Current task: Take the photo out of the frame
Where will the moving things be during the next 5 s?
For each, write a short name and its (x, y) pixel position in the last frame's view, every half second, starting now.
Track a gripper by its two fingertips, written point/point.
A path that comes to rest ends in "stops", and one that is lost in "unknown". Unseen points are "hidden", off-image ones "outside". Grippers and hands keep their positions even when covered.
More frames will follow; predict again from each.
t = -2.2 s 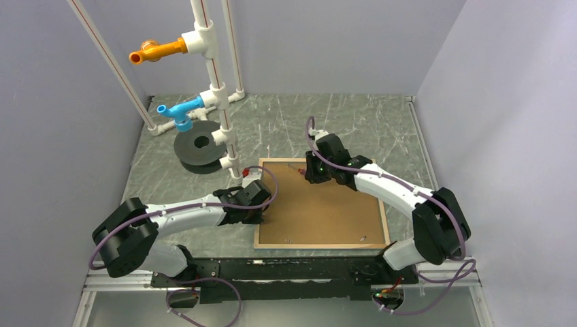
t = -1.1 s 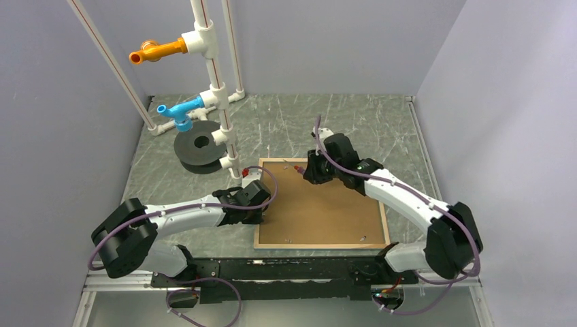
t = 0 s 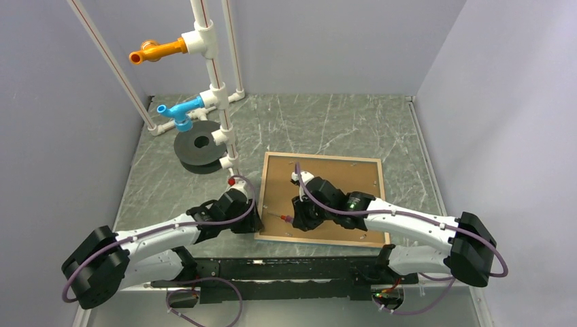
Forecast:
blue and red screwdriver: (289, 220) (285, 219) (284, 216) (292, 215) (298, 211) (299, 206) (273, 216) (229, 218) (210, 214) (215, 211) (217, 216)
white pipe with orange and blue taps: (214, 87) (214, 87) (214, 87) (214, 87) (214, 87) (214, 87) (213, 87) (192, 84) (188, 88) stops
robot's left gripper: (253, 226)/(263, 226) (258, 224)/(262, 224) (258, 224)/(262, 224) (258, 222)/(262, 222) (258, 222)/(262, 222) (254, 211)/(271, 211) (199, 171)/(226, 171) (156, 150)/(187, 144) (169, 162)/(198, 160) (178, 190)/(205, 188) (180, 202)/(206, 200)
robot's right gripper: (294, 224)/(298, 222) (290, 224)/(294, 222) (290, 222)/(293, 219) (291, 219)/(295, 217) (294, 212)/(298, 210) (305, 216)/(309, 214) (281, 227)/(285, 223) (236, 229)/(240, 225) (216, 225)/(219, 222) (216, 223)/(225, 214) (245, 225)/(260, 208)

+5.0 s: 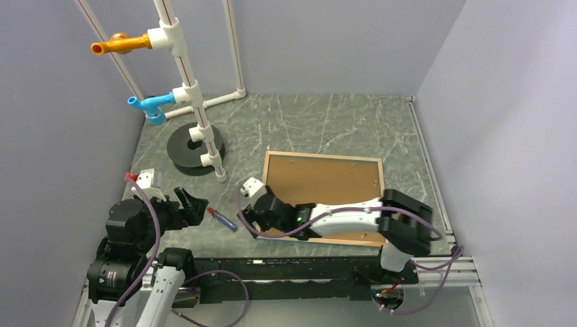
blue wooden picture frame: (323, 198) (323, 198) (323, 198) (323, 198) (323, 198) (327, 201) (331, 196) (330, 191) (323, 185) (314, 179) (310, 178)
brown backing board: (323, 198) (323, 198) (323, 198) (323, 198) (323, 198) (327, 201) (331, 196) (330, 191) (323, 185) (314, 179) (310, 178)
robot's left gripper: (181, 203)/(206, 200) (219, 217)/(235, 214) (224, 219)/(237, 216) (224, 219)/(237, 217) (225, 222)/(237, 219) (240, 227)/(250, 221) (261, 224)/(271, 218) (265, 210)/(266, 209) (257, 195)/(259, 194) (250, 190)/(253, 188) (250, 187)/(253, 185)
robot's right gripper: (245, 224)/(261, 208) (282, 244)/(293, 227) (282, 244)/(286, 235) (274, 244)/(280, 230) (270, 239)/(271, 235) (272, 235)/(273, 234) (272, 222)/(273, 221) (270, 220)/(274, 213) (280, 233)/(298, 210) (299, 211)/(319, 200) (310, 206)/(316, 201)

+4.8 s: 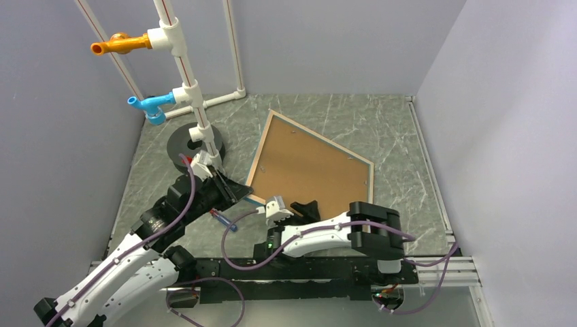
blue wooden picture frame: (310, 178) (311, 179) (317, 161) (310, 160) (302, 159) (299, 166) (302, 166) (305, 167) (301, 154) (295, 144) (294, 145)
photo of a hanging plant: hidden hidden hidden hidden hidden (295, 169) (299, 168) (303, 167) (299, 154) (294, 145) (293, 146)
brown backing board: (310, 178) (311, 179) (318, 160) hidden hidden hidden hidden (306, 173) (301, 160) (297, 151) hidden
robot's left gripper: (248, 190)/(250, 188) (247, 186)/(252, 182) (212, 189)/(228, 183) (199, 195)/(217, 188) (189, 198)/(206, 192) (181, 200)/(198, 195) (190, 199)/(207, 193) (201, 204)/(219, 199) (201, 210)/(217, 205) (204, 217)/(221, 211) (203, 219)/(220, 212)
robot's right gripper: (304, 205)/(315, 200) (309, 203)/(315, 198) (317, 184)/(324, 179) (303, 172)/(311, 166) (290, 156)/(297, 151) (298, 142)/(303, 142) (321, 136)/(323, 139) (330, 141)/(333, 144) (327, 129)/(329, 132) (323, 122)/(326, 125) (324, 127)/(333, 134)

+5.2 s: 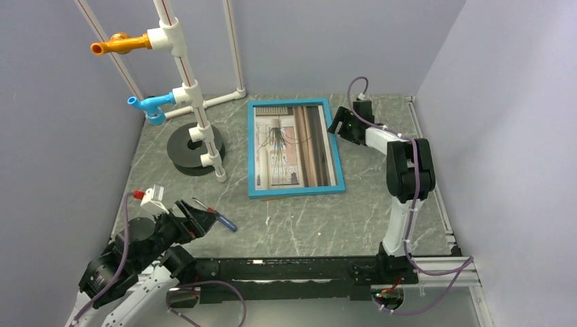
blue wooden picture frame: (294, 147) (294, 147) (294, 147) (294, 147) (293, 145) (292, 142) (295, 140) (315, 140) (363, 142) (378, 143) (385, 144)
robot's right gripper: (328, 131)/(345, 138) (280, 144)/(305, 145) (251, 168)/(268, 168) (247, 171)/(257, 171) (250, 172)/(254, 172) (248, 166)/(252, 166) (251, 159)/(255, 160) (276, 151)/(280, 152) (326, 158)/(330, 158) (343, 161)/(347, 161) (347, 167)/(351, 166)

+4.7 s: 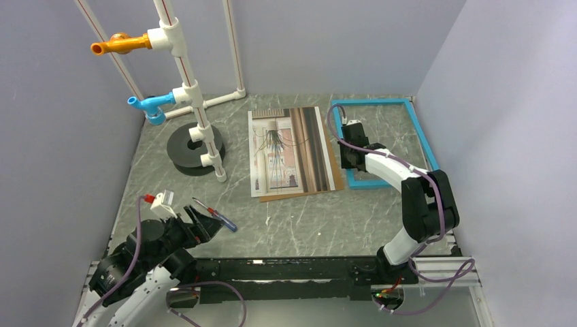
robot's left gripper: (206, 226)/(223, 220) (208, 226)/(224, 220) (221, 221)/(238, 215) (246, 215)/(263, 210) (265, 199)/(287, 197) (262, 189)/(286, 189) (249, 194)/(273, 192) (249, 194)/(272, 190) (252, 193)/(274, 189) stops
robot's right gripper: (346, 163)/(350, 163) (347, 168)/(352, 168) (341, 166)/(356, 165) (323, 173)/(336, 173) (328, 179)/(339, 182) (322, 176)/(329, 178) (320, 183)/(326, 185) (320, 183)/(326, 185) (319, 184)/(325, 185) stops

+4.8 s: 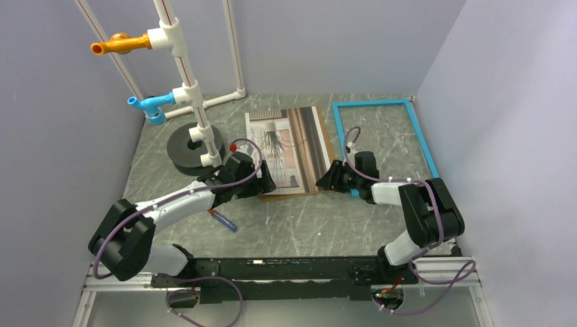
robot's left gripper: (254, 191)/(275, 187) (255, 191)/(277, 186) (257, 191)/(279, 185) (258, 193)/(281, 189) (259, 192)/(282, 188) (250, 195)/(273, 190) (250, 198)/(272, 193) (254, 202)/(275, 195) (258, 202)/(279, 195) stops
robot's right gripper: (316, 184)/(321, 185) (314, 184)/(320, 185) (314, 184)/(319, 185) (313, 184)/(319, 185) (312, 184)/(318, 185) (317, 177)/(324, 178) (326, 180)/(334, 182) stops

